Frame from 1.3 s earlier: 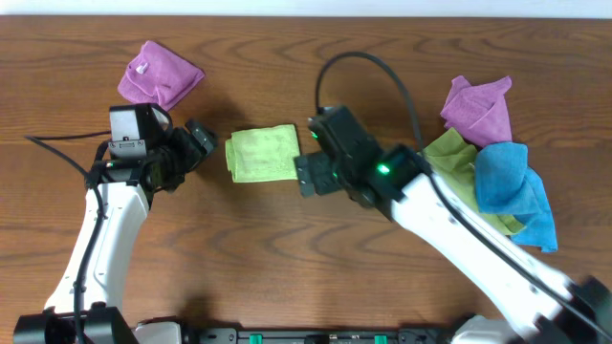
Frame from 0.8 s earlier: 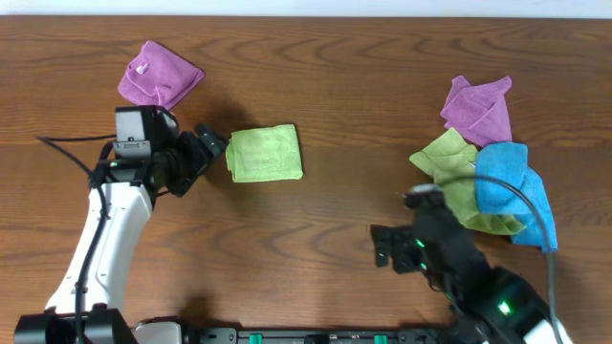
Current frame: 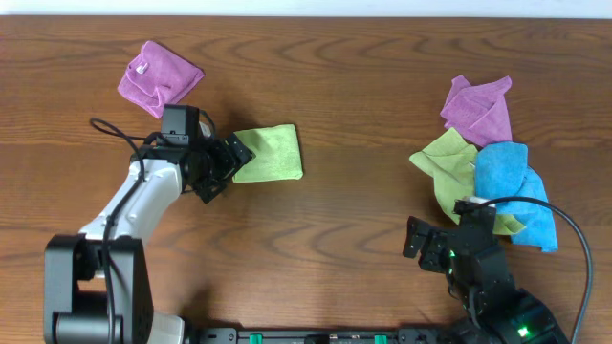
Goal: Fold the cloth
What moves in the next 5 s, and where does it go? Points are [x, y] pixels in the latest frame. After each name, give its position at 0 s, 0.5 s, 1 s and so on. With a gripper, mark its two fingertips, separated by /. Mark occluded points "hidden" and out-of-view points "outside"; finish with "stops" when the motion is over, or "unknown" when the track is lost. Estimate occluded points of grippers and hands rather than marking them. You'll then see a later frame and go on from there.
folded green cloth: [264, 154] [266, 153] [249, 129] [214, 85] [179, 41] [167, 40] [164, 54] [161, 66] stops
robot's left gripper: [227, 181]/[254, 154] [231, 179]/[255, 152] [251, 161]/[253, 159] [240, 95]/[240, 95] [167, 27]/[168, 26] [153, 37]/[153, 37] [155, 55]/[155, 54] [146, 86]/[155, 69] [129, 115]/[153, 83] [107, 106]/[139, 73] [119, 133]/[158, 101]

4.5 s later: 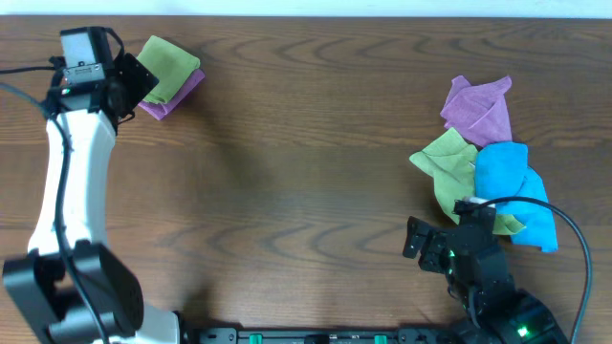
robot's left gripper: [107, 106]/[140, 73] [118, 138]/[157, 105] [96, 217]/[144, 184] [127, 232]/[169, 209] [151, 242]/[198, 237] [163, 244]/[209, 249] stops
robot's right gripper: [411, 220]/[459, 230] [411, 220]/[459, 230] [411, 220]/[459, 230] [411, 220]/[459, 231] [411, 220]/[459, 231] [411, 220]/[459, 231] [411, 220]/[459, 231] [428, 221]/[476, 236] [446, 232]/[496, 243] [431, 240]/[479, 243] [429, 240]/[477, 242]

